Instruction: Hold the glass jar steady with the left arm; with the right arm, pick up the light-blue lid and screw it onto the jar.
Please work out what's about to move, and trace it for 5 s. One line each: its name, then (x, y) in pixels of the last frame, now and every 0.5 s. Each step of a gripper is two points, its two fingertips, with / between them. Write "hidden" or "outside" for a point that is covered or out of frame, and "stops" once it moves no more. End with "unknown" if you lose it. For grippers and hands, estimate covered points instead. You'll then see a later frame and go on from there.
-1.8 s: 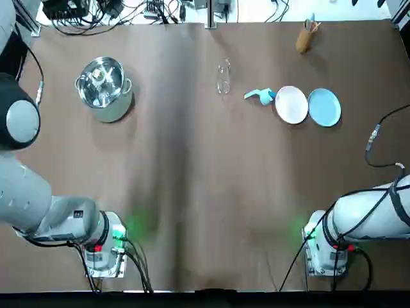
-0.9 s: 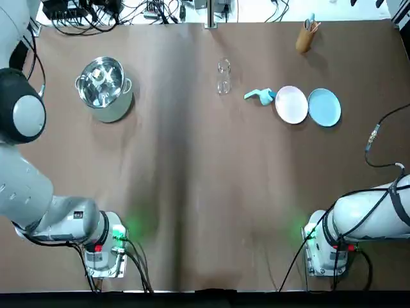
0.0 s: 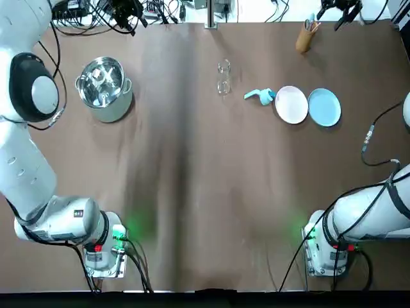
light-blue lid with strap: (263, 96) (263, 96) (263, 96) (263, 96) (263, 96) (263, 96) (263, 96) (263, 96) (262, 96) (262, 94) (265, 84)
left gripper: (146, 26)/(133, 35) (160, 27)/(156, 33) (185, 43)/(182, 50) (198, 53)/(196, 67) (203, 59)/(202, 75) (206, 64)/(205, 81) (212, 68)/(211, 85) (217, 69)/(217, 88) (221, 70)/(222, 89) (226, 72)/(227, 90) (230, 74)/(231, 90)
right gripper: (318, 19)/(336, 30) (301, 39)/(313, 55) (286, 63)/(297, 78) (277, 77)/(288, 89) (271, 83)/(281, 95) (267, 88)/(278, 99) (265, 90)/(275, 102) (264, 91)/(273, 103) (263, 92)/(271, 103) (263, 91)/(270, 101) (266, 80)/(273, 91)

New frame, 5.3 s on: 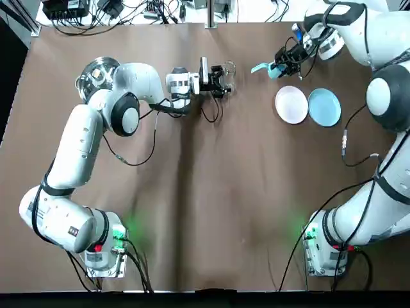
light-blue lid with strap: (271, 69) (277, 54) (273, 47) (263, 45) (253, 44) (245, 49) (238, 57) (235, 65) (233, 68) (230, 70) (228, 72)
right gripper: (272, 67)/(279, 77) (277, 51)/(287, 61) (272, 43)/(284, 52) (262, 42)/(275, 48) (253, 42)/(265, 43) (246, 49)/(257, 45) (240, 55)/(247, 50) (238, 63)/(241, 56) (235, 67)/(238, 58) (232, 69)/(235, 61) (230, 71)/(233, 63)

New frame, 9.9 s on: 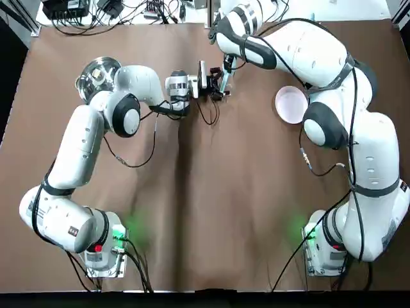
right gripper: (229, 72)/(231, 64) (229, 72)/(231, 64) (229, 74)/(231, 65) (228, 74)/(231, 64) (228, 74)/(231, 62) (227, 74)/(230, 60) (226, 72)/(229, 57) (226, 68)/(229, 53) (226, 63)/(229, 50) (227, 58)/(230, 45) (229, 54)/(232, 42)

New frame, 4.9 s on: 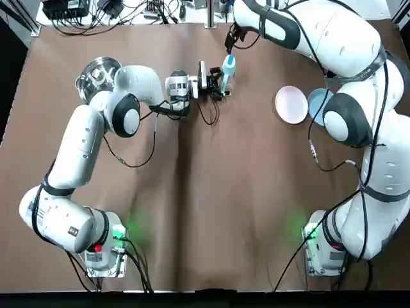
right gripper: (229, 54)/(233, 42) (231, 58)/(231, 45) (229, 65)/(227, 52) (228, 64)/(229, 52) (226, 64)/(231, 54) (224, 66)/(233, 57) (224, 66)/(234, 59) (224, 65)/(235, 60) (224, 64)/(237, 61) (224, 62)/(237, 63) (224, 60)/(237, 65)

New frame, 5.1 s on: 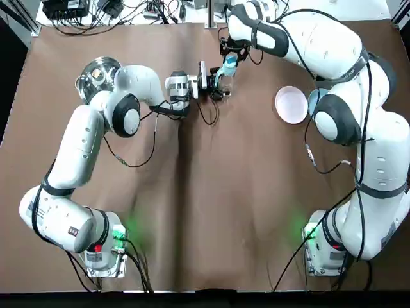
right gripper: (224, 60)/(237, 65) (224, 59)/(236, 66) (225, 59)/(236, 67) (225, 58)/(235, 69) (228, 56)/(234, 69) (231, 55)/(234, 69) (235, 53)/(238, 68) (240, 49)/(244, 66) (245, 43)/(253, 61) (259, 30)/(272, 46) (271, 25)/(288, 38)

